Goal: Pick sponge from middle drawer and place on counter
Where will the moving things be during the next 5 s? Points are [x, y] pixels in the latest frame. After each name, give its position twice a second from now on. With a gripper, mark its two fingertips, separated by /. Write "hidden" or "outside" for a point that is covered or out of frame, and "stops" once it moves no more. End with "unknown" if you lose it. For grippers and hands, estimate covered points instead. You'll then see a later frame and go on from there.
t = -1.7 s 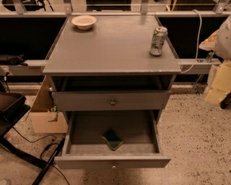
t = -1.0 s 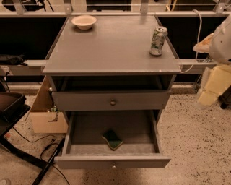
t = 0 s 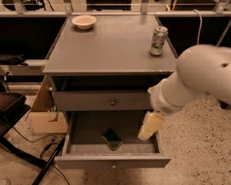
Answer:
robot gripper: [142, 138]/[148, 91] [125, 136]/[135, 99] [120, 137]/[131, 104] [118, 140]/[129, 108] [112, 145]/[122, 115] [106, 148]/[117, 119] [100, 147]/[112, 119] [98, 146]/[110, 120] [101, 148]/[112, 122] [103, 149]/[114, 125] [105, 151]/[115, 128]

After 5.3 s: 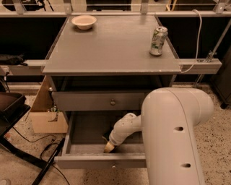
green and yellow sponge: [112, 139] [112, 139] [112, 139] [113, 140] [110, 133] [106, 118] [104, 102] [105, 85] [108, 66] [108, 47] [108, 38]
robot gripper: [106, 152]/[116, 130] [108, 149]/[115, 133] [110, 146]/[115, 136] [111, 147]/[116, 137] [109, 141]/[113, 130] [104, 127]/[108, 115] [101, 110]/[105, 97] [103, 94]/[106, 81] [106, 75]/[108, 62] [107, 56]/[109, 44] [106, 47]/[109, 34]

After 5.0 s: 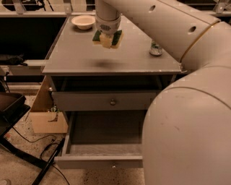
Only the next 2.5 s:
green and yellow sponge: [108, 38] [112, 34] [116, 31] [116, 31] [114, 34] [116, 45]
robot gripper: [106, 47]/[109, 34] [110, 43]/[114, 31] [114, 39]/[119, 28] [113, 40]/[119, 27] [112, 43]/[120, 27] [109, 49]/[121, 23]

